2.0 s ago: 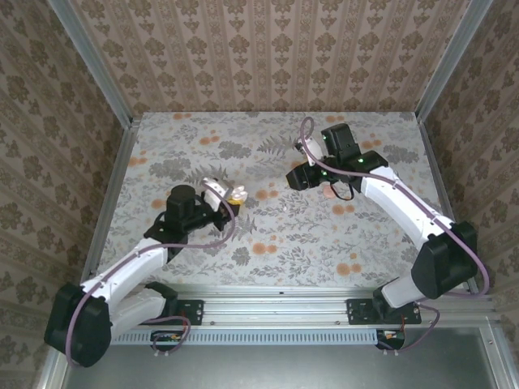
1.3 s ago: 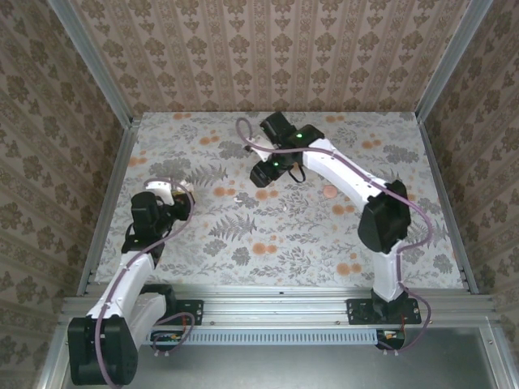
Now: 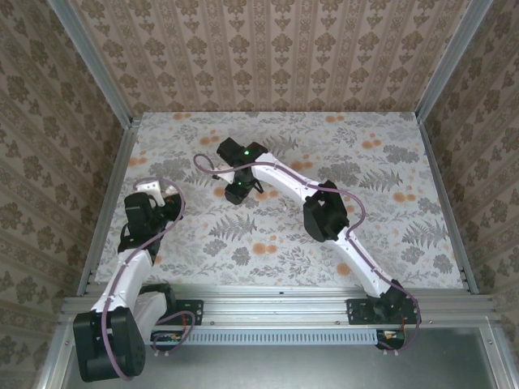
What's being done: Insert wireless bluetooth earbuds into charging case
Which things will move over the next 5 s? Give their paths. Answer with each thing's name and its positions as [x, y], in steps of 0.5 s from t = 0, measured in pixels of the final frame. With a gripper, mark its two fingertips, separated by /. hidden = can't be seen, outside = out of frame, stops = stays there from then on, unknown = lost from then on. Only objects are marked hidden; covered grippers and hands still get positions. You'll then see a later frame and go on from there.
white earbud charging case: [170, 191] [170, 192] [170, 192] [170, 192] [174, 192] [195, 190] [219, 190] [241, 191] [246, 189] stops
robot's left gripper: [176, 196]/[179, 195] [175, 197]/[178, 196] [175, 197]/[178, 196] [174, 197]/[178, 195] [177, 197]/[181, 196] [194, 198]/[198, 198] [221, 195]/[225, 196] [242, 193]/[246, 195] [248, 193]/[251, 195] stops
robot's right gripper: [233, 199]/[238, 191] [232, 201]/[237, 193] [233, 200]/[237, 194] [234, 199]/[237, 194] [246, 207]/[249, 203] [257, 208]/[261, 205] [265, 195]/[269, 194] [265, 187]/[269, 187] [261, 177]/[264, 176] [247, 180]/[250, 178] [245, 181]/[248, 178]

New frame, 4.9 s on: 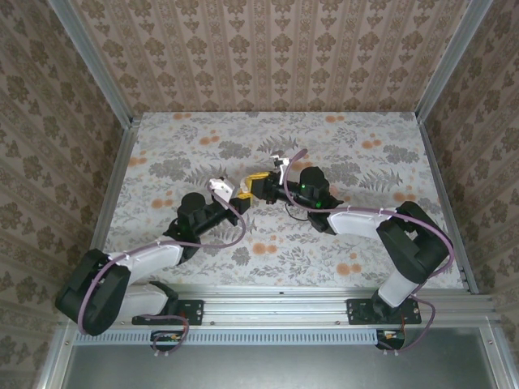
white wireless earbud: [245, 184] [243, 183] [242, 183] [242, 184] [243, 184] [244, 184] [245, 184] [246, 183] [249, 186] [252, 189] [254, 191]
robot's right gripper: [246, 181]/[248, 178] [245, 179]/[247, 176] [245, 181]/[247, 178] [244, 182]/[246, 179] [243, 186]/[245, 183] [244, 188]/[247, 183] [244, 189]/[249, 182] [245, 188]/[252, 179] [256, 184]/[263, 174] [265, 188]/[274, 182] [266, 189]/[274, 190]

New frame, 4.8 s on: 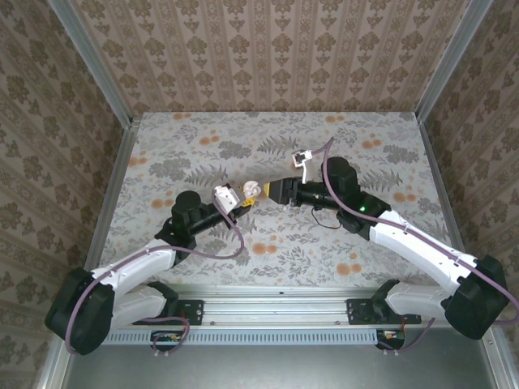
robot's right gripper: [265, 186]/[273, 184] [265, 192]/[272, 194] [256, 190]/[262, 191] [255, 190]/[261, 192] [254, 190]/[260, 192] [254, 190]/[259, 192] [253, 189]/[258, 190] [251, 186]/[256, 187] [250, 184]/[255, 185] [248, 184]/[253, 186] [255, 185]/[262, 183]

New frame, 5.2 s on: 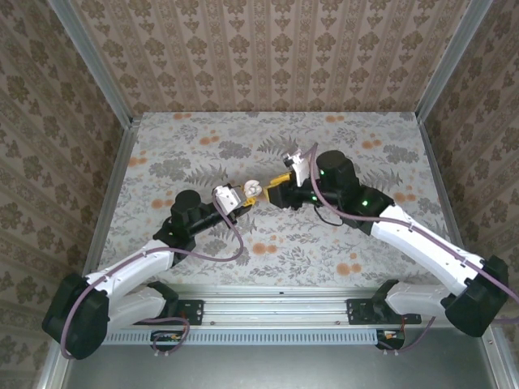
white earbud charging case: [252, 189] [252, 190] [252, 189] [251, 189] [251, 188] [251, 188] [250, 188] [245, 189] [235, 191] [227, 192] [222, 192]
white wireless earbud: [255, 190] [255, 191] [254, 191] [254, 190] [253, 190] [253, 190] [252, 190] [247, 191] [238, 193] [230, 193] [225, 194]
robot's left gripper: [251, 191]/[254, 195] [251, 192]/[254, 196] [251, 192]/[253, 196] [250, 191]/[253, 196] [250, 192]/[253, 196] [250, 190]/[253, 194] [250, 190]/[253, 194] [244, 190]/[248, 194] [235, 196]/[239, 199] [227, 196]/[231, 198] [220, 196]/[224, 198]
robot's right gripper: [263, 189]/[270, 183] [269, 201]/[273, 185] [261, 203]/[263, 188] [257, 202]/[258, 187] [256, 200]/[256, 185] [254, 202]/[254, 188] [254, 202]/[253, 188] [278, 196]/[282, 180] [287, 192]/[297, 183] [285, 185]/[295, 183] [279, 185]/[289, 185]

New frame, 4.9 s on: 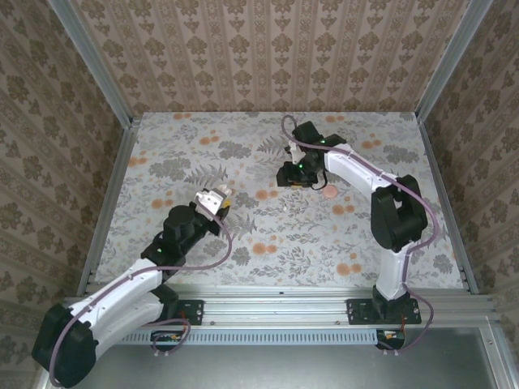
white earbud charging case: [223, 192] [219, 193] [217, 194] [217, 194] [217, 194] [216, 194] [216, 194] [213, 192] [210, 189] stops
white wireless earbud: [225, 194] [221, 195] [219, 196] [219, 196] [219, 196] [218, 196] [218, 196] [215, 194] [212, 191] stops
robot's left gripper: [222, 196]/[226, 199] [217, 197]/[221, 200] [216, 198]/[220, 201] [215, 199]/[219, 201] [215, 199]/[219, 201] [215, 199]/[219, 201] [215, 199]/[219, 201] [214, 199]/[218, 201] [211, 197]/[216, 199] [209, 192]/[213, 194] [208, 191]/[212, 193]
robot's right gripper: [279, 183]/[290, 184] [276, 191]/[287, 192] [274, 197]/[285, 197] [272, 200]/[283, 201] [269, 206]/[279, 206] [265, 211]/[275, 210] [271, 218]/[281, 216] [275, 206]/[290, 208] [278, 193]/[289, 202] [281, 200]/[289, 209] [281, 204]/[288, 213]

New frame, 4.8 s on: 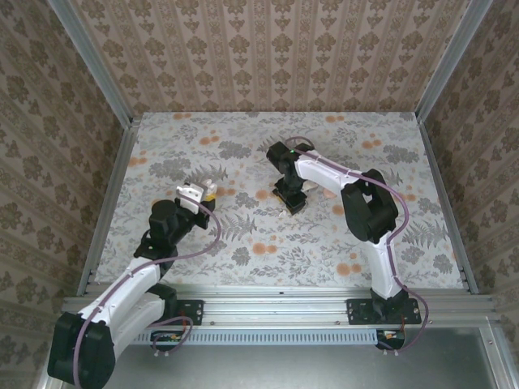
white earbud charging case: [209, 187] [210, 187] [210, 187] [211, 188] [213, 187] [222, 193] [236, 205] [248, 207] [255, 202] [260, 200] [261, 202]
white wireless earbud: [212, 189] [212, 189] [212, 189] [213, 189] [216, 189] [224, 195] [238, 207] [250, 209] [257, 205] [261, 202] [263, 204]
white wireless earbud: [282, 214] [282, 214] [282, 214] [282, 214] [281, 212] hidden hidden hidden hidden [268, 197] [265, 198]
robot's left gripper: [208, 192]/[213, 194] [209, 192]/[213, 194] [209, 191]/[213, 193] [209, 191]/[213, 193] [211, 190]/[215, 192] [219, 195]/[222, 197] [236, 209]/[239, 212] [249, 213]/[251, 216] [254, 205]/[257, 209] [259, 202]/[261, 206] [261, 206]/[263, 209]
robot's right gripper: [281, 201]/[289, 210] [281, 207]/[287, 216] [282, 211]/[286, 216] [283, 212]/[286, 216] [280, 205]/[284, 210] [280, 199]/[284, 203] [278, 196]/[282, 200] [275, 191]/[279, 194] [272, 191]/[276, 194] [271, 189]/[275, 191] [266, 188]/[270, 190]

